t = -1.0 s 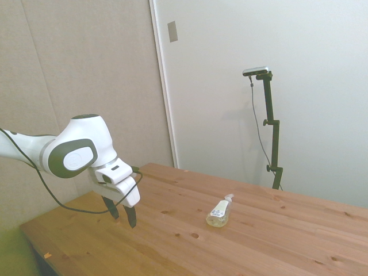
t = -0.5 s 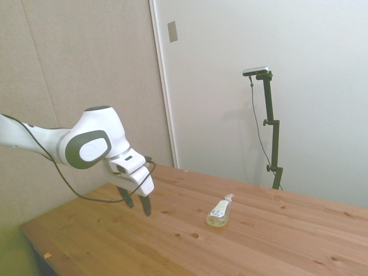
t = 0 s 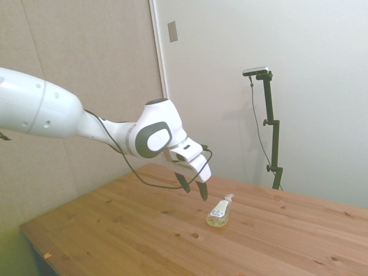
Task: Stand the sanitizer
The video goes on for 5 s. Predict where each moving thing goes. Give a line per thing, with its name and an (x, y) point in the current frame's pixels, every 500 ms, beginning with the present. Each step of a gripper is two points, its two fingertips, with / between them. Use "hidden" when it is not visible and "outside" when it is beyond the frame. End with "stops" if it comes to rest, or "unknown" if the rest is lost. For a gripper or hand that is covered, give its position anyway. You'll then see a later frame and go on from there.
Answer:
clear sanitizer pump bottle: (220, 212) (220, 212) (220, 212) (220, 212) (220, 212) (220, 212) (217, 210) (207, 197) (200, 189) (198, 184) (197, 185)
gripper: (205, 197)/(190, 190) (227, 190)/(213, 184) (234, 195)/(220, 188) (238, 202)/(223, 196) (238, 203)/(223, 197) (237, 205)/(226, 200) (233, 204)/(228, 202) (223, 186)/(220, 184) (212, 176)/(210, 174) (208, 168)/(205, 166) (203, 169)/(201, 168)

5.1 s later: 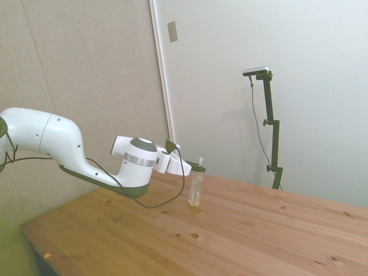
gripper: (202, 169)/(201, 167) (200, 171)/(198, 170) (199, 172)/(197, 170) (195, 174)/(191, 170) (197, 178)/(190, 171) (195, 180)/(187, 173) (189, 182)/(181, 175) (174, 194)/(165, 187) (155, 204)/(143, 198) (135, 215)/(120, 210) (125, 216)/(107, 211)

